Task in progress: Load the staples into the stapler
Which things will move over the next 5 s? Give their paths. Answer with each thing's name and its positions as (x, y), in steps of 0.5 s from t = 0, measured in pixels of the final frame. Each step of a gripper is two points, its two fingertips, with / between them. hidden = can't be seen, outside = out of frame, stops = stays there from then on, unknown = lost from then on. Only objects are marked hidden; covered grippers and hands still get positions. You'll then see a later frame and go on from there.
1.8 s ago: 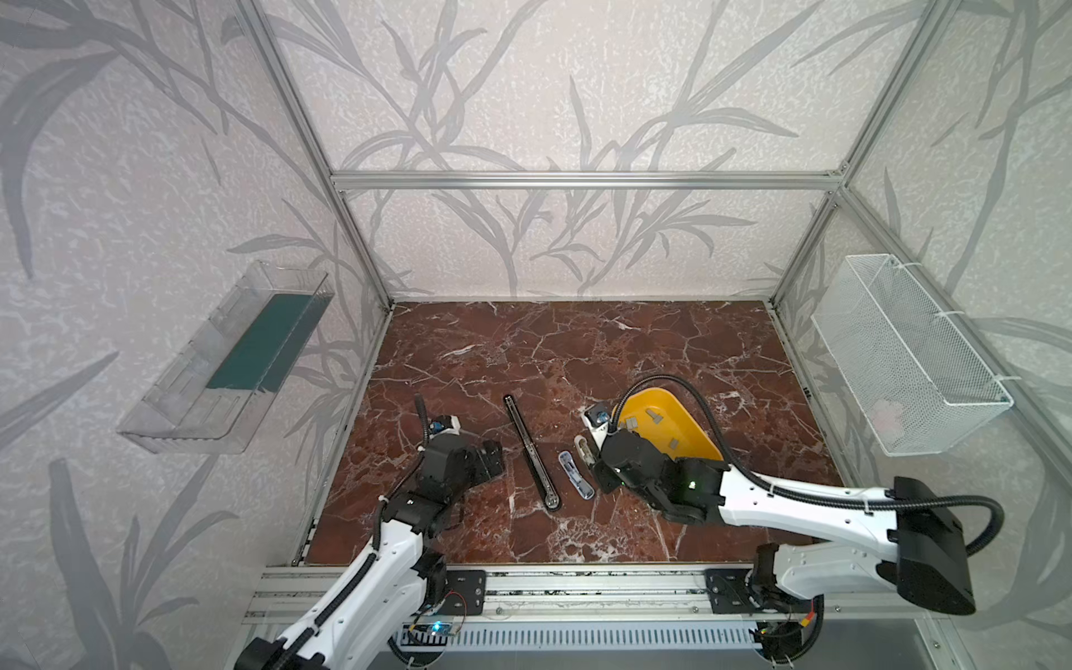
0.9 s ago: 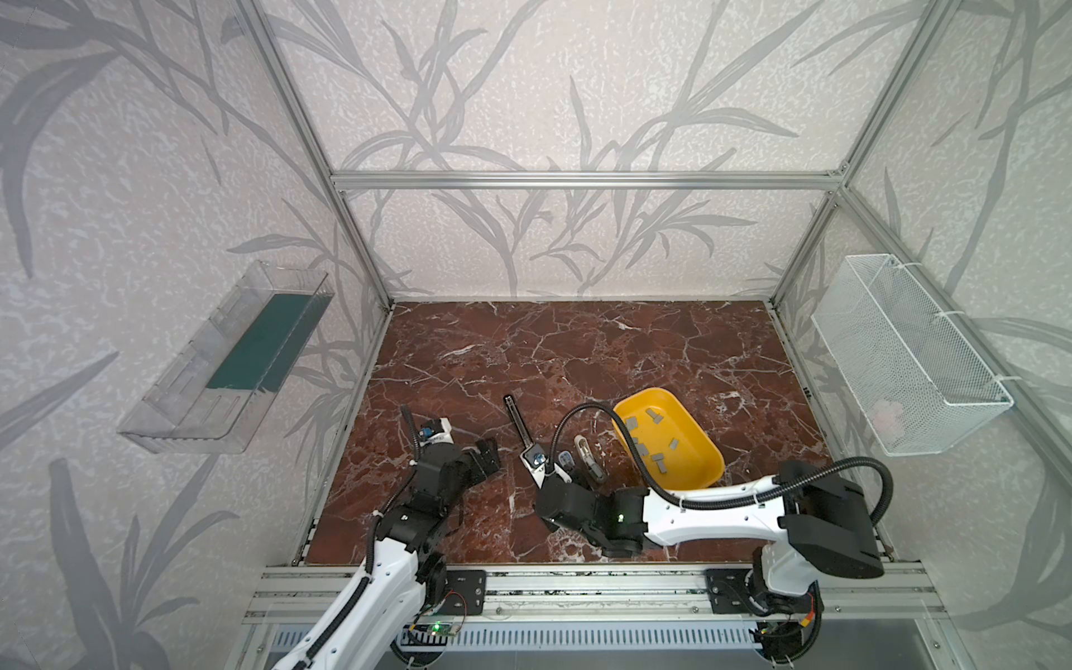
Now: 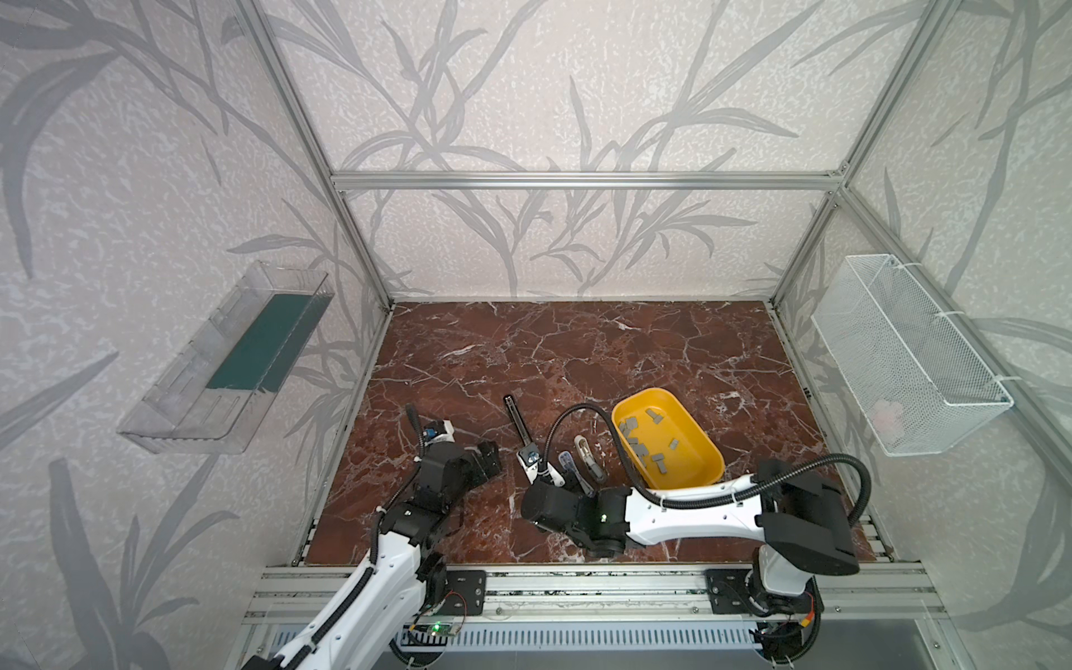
robot's left gripper: (461, 462)/(495, 445) (461, 462)/(496, 445) (461, 462)/(496, 445) (462, 462)/(496, 445) (462, 462)/(497, 445) (463, 462)/(497, 445) (463, 462)/(497, 445) (463, 462)/(497, 445) (463, 462)/(497, 445) (462, 461)/(496, 444) (472, 438)/(502, 428)
robot's right gripper: (532, 482)/(536, 479) (532, 484)/(536, 481) (536, 481)/(539, 478) (536, 477)/(539, 474) (539, 478)/(543, 475) (542, 478)/(546, 475) (545, 482)/(549, 480) (550, 490)/(554, 488) (554, 499)/(561, 494) (552, 502)/(573, 485) (564, 526)/(589, 498)

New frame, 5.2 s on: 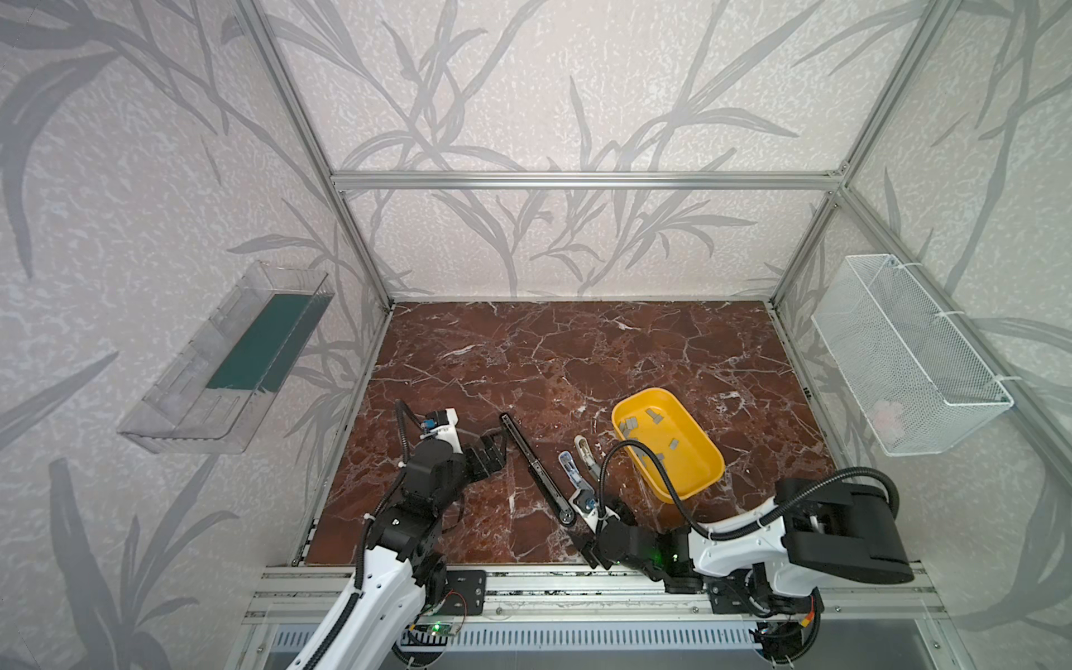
robot's right gripper: (569, 532)/(592, 502) (558, 533)/(578, 502) (553, 519)/(573, 495) (551, 506)/(566, 490) (550, 501)/(561, 489) (552, 503)/(565, 489) (556, 496)/(561, 491) (547, 494)/(552, 490) (553, 507)/(567, 492) (553, 500)/(560, 493) (550, 496)/(554, 492)

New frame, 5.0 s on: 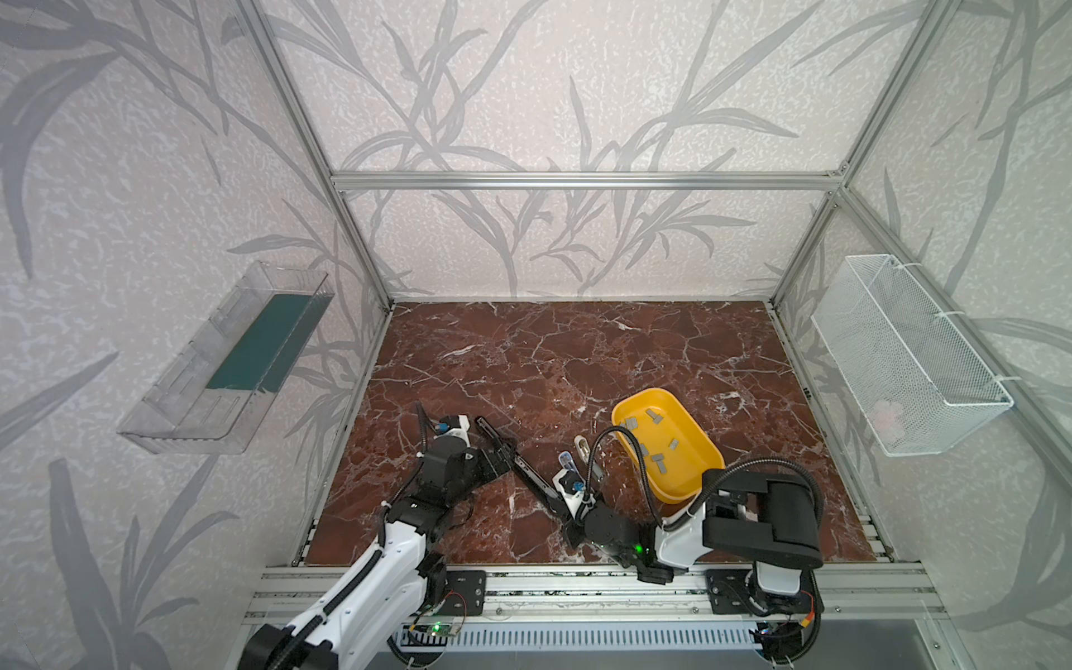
black stapler: (524, 471) (523, 471) (519, 472) (521, 474) (521, 476) (526, 482) (529, 489) (534, 496) stops
robot's left gripper: (486, 457)/(515, 442) (489, 456)/(518, 440) (489, 455)/(518, 439) (482, 435)/(504, 421) (500, 410)/(517, 405) (523, 422)/(541, 427) (538, 432)/(559, 444) (542, 440)/(569, 459) (531, 445)/(564, 465) (527, 446)/(560, 463) (518, 442)/(553, 453)
robot's right gripper: (550, 496)/(554, 492) (547, 500)/(552, 496) (545, 503)/(550, 499) (543, 509)/(548, 505) (542, 508)/(547, 504) (539, 508)/(544, 503) (539, 507)/(544, 502) (539, 505)/(544, 500) (536, 505)/(541, 501) (534, 508)/(540, 502) (532, 513)/(544, 500)

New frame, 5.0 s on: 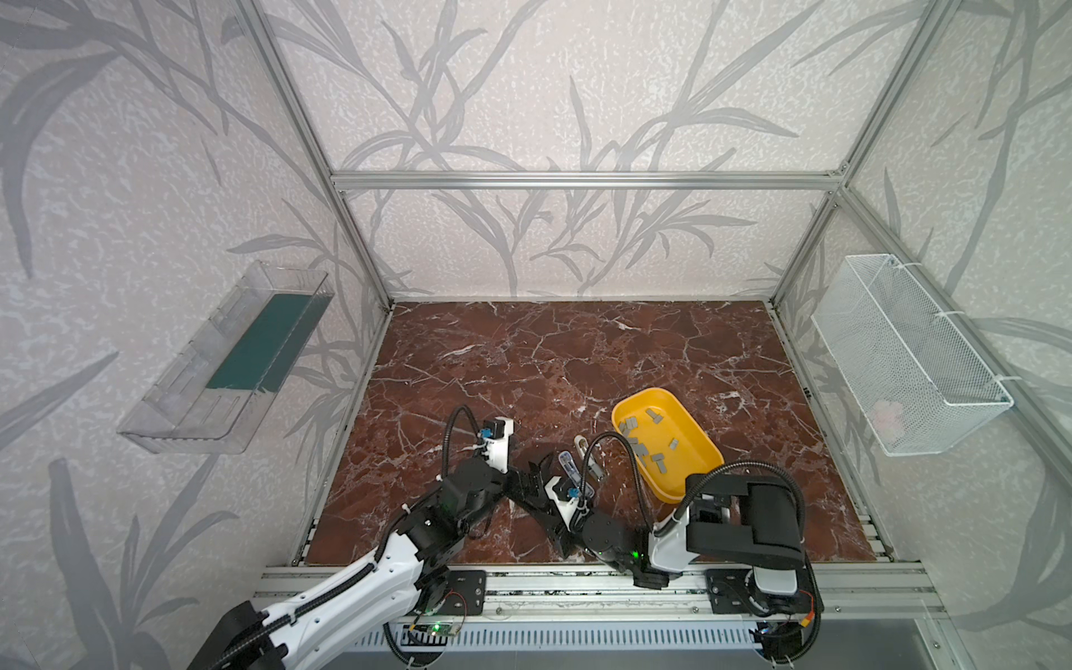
black stapler: (534, 502) (534, 502) (533, 501) (531, 501) (531, 501) (531, 501) (530, 500) (525, 495) (517, 482) (510, 469) (503, 456)
robot's left gripper: (518, 442)/(553, 453) (503, 444)/(541, 449) (492, 456)/(529, 458) (490, 461)/(527, 461) (490, 467)/(528, 466) (489, 468)/(527, 465) (489, 460)/(527, 457) (455, 437)/(494, 422) (426, 452)/(470, 435) (421, 454)/(464, 437) (416, 457)/(459, 438)
robot's right gripper: (532, 513)/(544, 500) (532, 515)/(548, 495) (536, 508)/(547, 494) (533, 493)/(543, 483) (533, 497)/(540, 490) (536, 500)/(543, 494) (535, 506)/(548, 493) (535, 521)/(558, 492) (524, 513)/(542, 491) (509, 483)/(518, 475) (494, 454)/(504, 449)

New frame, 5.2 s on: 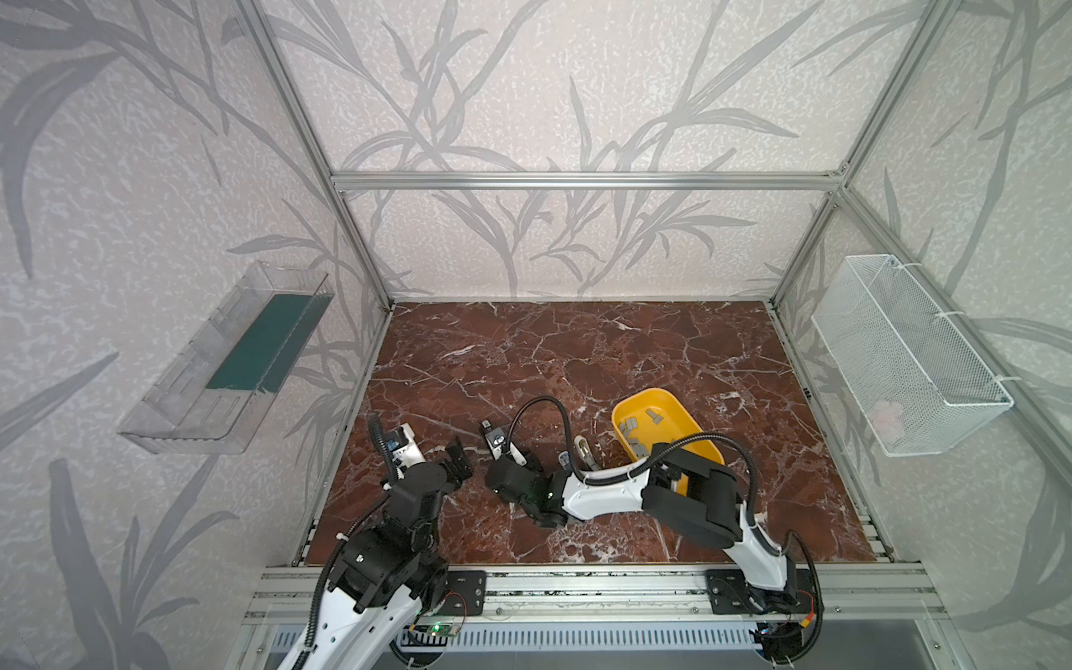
robot's left gripper: (416, 457)/(459, 438) (438, 452)/(481, 439) (502, 437)/(536, 434) (523, 436)/(556, 437) (526, 435)/(558, 436) (523, 433)/(557, 434) (523, 433)/(556, 434) (524, 434)/(557, 435) (525, 434)/(559, 435) (527, 433)/(560, 434) (537, 442)/(564, 441)
robot's right gripper: (493, 464)/(512, 451) (554, 482)/(580, 458) (604, 496)/(621, 479) (597, 518)/(614, 500) (590, 519)/(608, 501) (574, 507)/(596, 490) (568, 503)/(591, 485) (570, 495)/(586, 484) (573, 494)/(590, 482) stops

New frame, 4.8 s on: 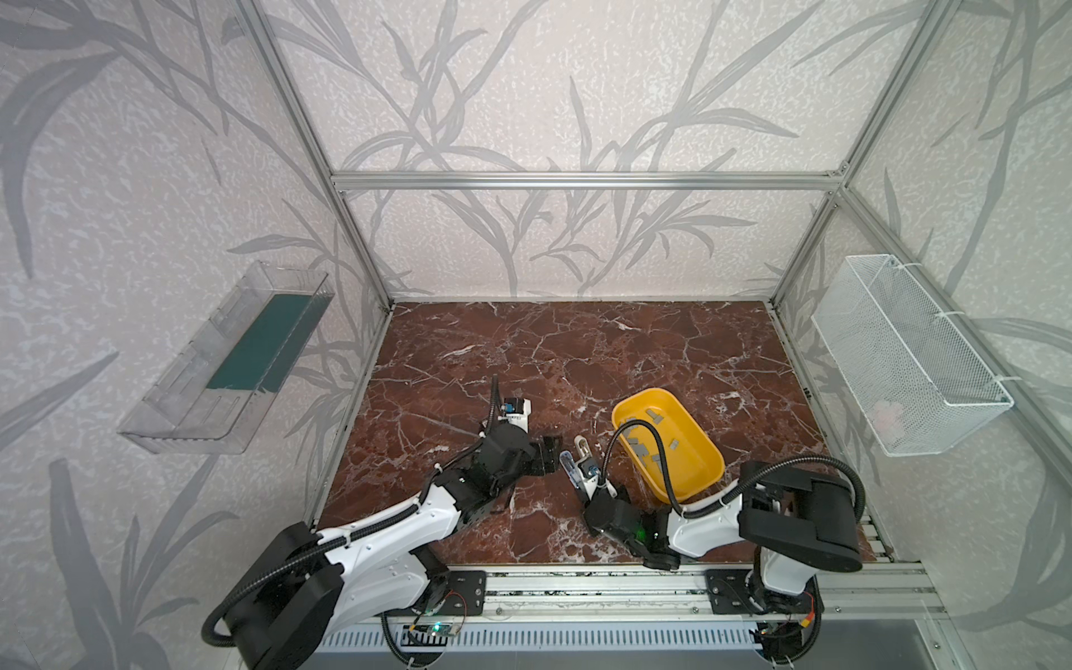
robot's left gripper: (531, 438)/(562, 439) (545, 446)/(567, 445) (562, 450)/(578, 449) (580, 457)/(595, 461) (579, 466)/(592, 472) (587, 470)/(598, 479) (568, 462)/(583, 472) (552, 461)/(569, 468) (554, 466)/(570, 473) (562, 465)/(576, 472) (566, 463)/(579, 469)

